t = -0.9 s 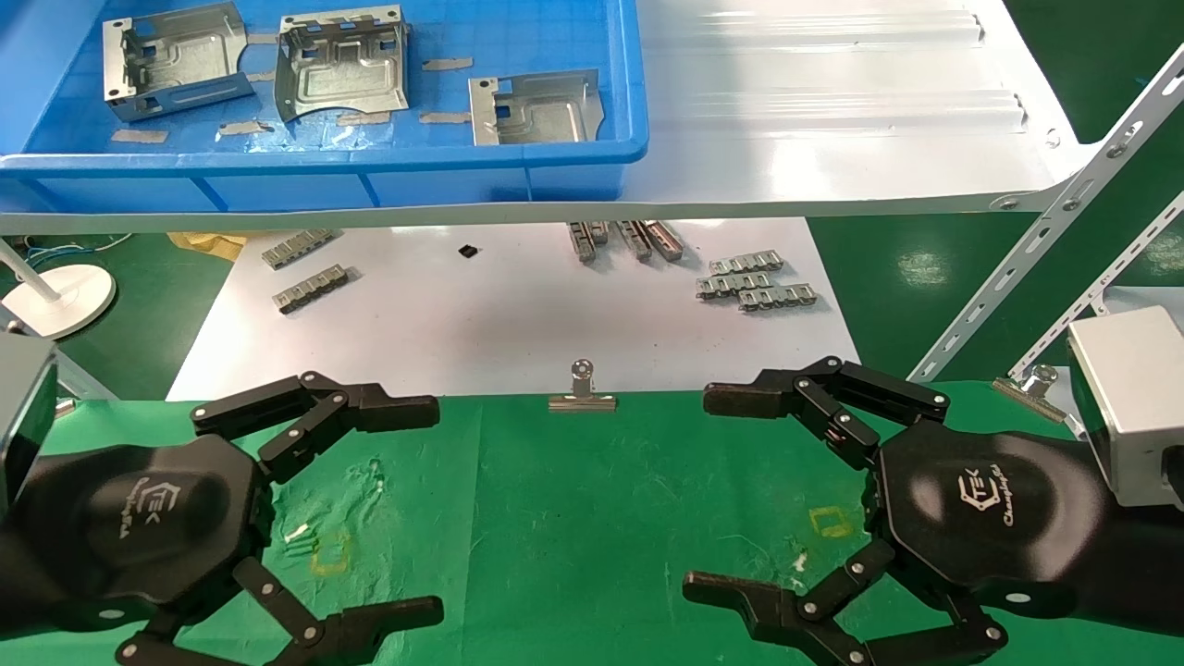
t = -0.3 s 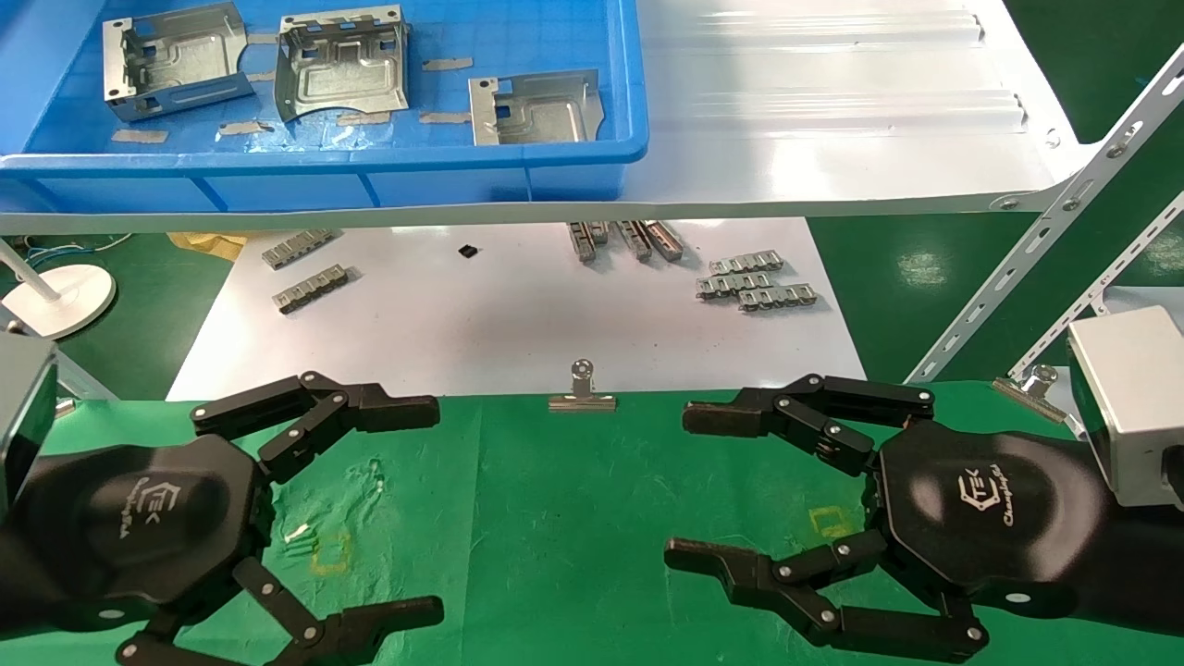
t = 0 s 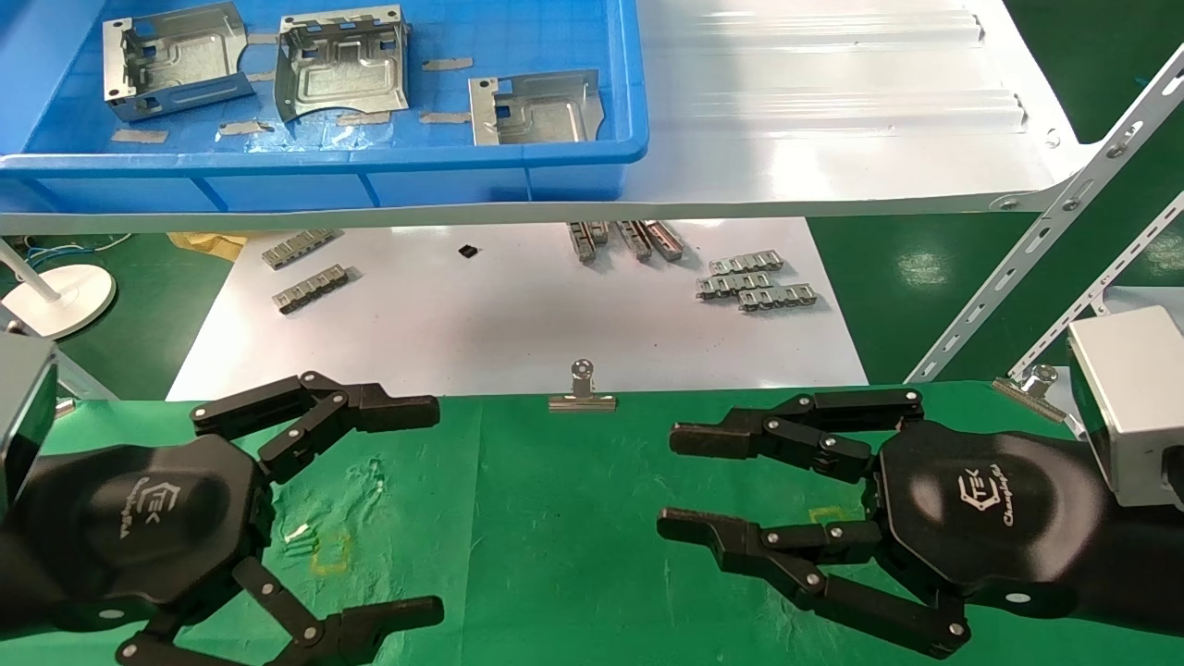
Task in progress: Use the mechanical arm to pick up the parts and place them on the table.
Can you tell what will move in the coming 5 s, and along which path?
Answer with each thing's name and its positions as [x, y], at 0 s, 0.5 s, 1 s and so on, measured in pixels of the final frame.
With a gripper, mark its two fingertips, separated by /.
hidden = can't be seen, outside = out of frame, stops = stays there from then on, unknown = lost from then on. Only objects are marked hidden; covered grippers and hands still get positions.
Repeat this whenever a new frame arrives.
silver sheet-metal bracket: [342, 65] [342, 65] [342, 65] [342, 65] [342, 65] [342, 61] [365, 43] [387, 26] [418, 44] [455, 88] [414, 348]
robot's left gripper: [437, 585]/[432, 421] [447, 536]/[438, 374] [436, 69]/outside [398, 3]/outside [373, 33]/outside [362, 40]/outside [362, 25]/outside [358, 6]/outside outside [436, 7]/outside [402, 243]/[401, 227]
robot's right gripper: [671, 537]/[677, 436] [664, 499]/[666, 468] [664, 488]/[665, 478] [664, 488]/[665, 478] [664, 488]/[665, 478] [664, 488]/[665, 478] [664, 488]/[665, 478] [664, 488]/[665, 478] [664, 497]/[666, 470] [670, 533]/[675, 440] [688, 575]/[694, 411]

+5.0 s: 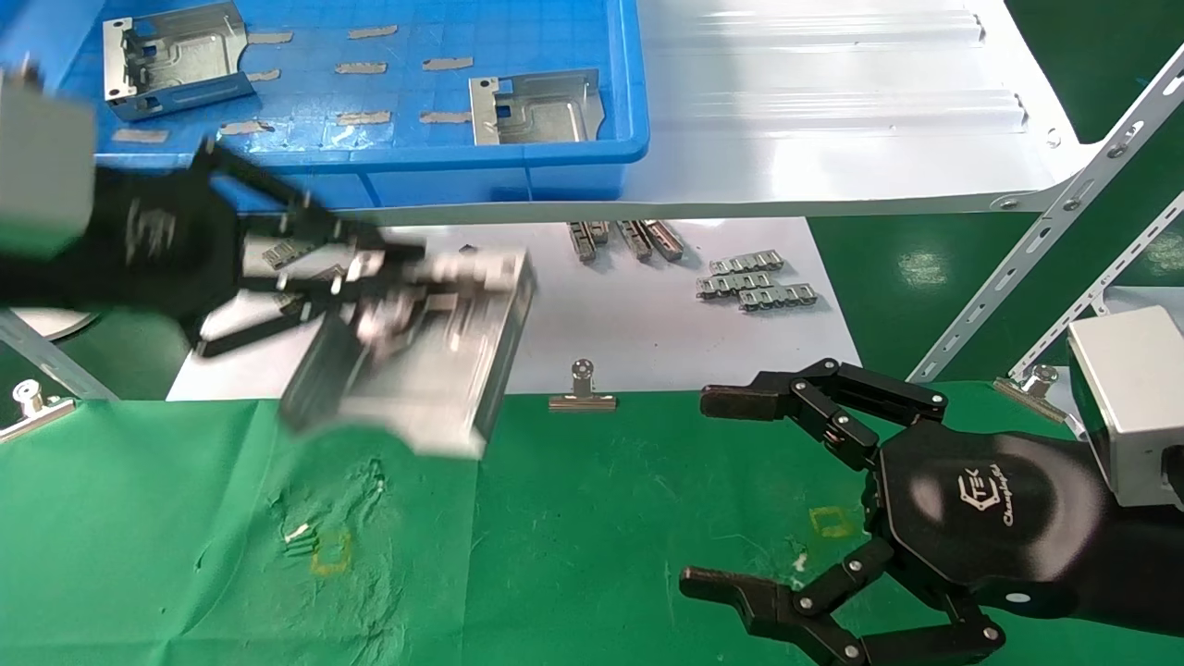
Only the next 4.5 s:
silver sheet-metal bracket: [414, 348] [335, 551] [327, 559] [326, 553] stops
robot's left gripper: [402, 243]/[401, 227] [340, 459]/[341, 446] [321, 493]/[322, 483] [330, 499]/[329, 480] [332, 463]/[318, 417] [322, 464]/[296, 394] [352, 466]/[326, 382] [384, 472]/[363, 375] [410, 499]/[395, 381] [432, 565]/[426, 411]

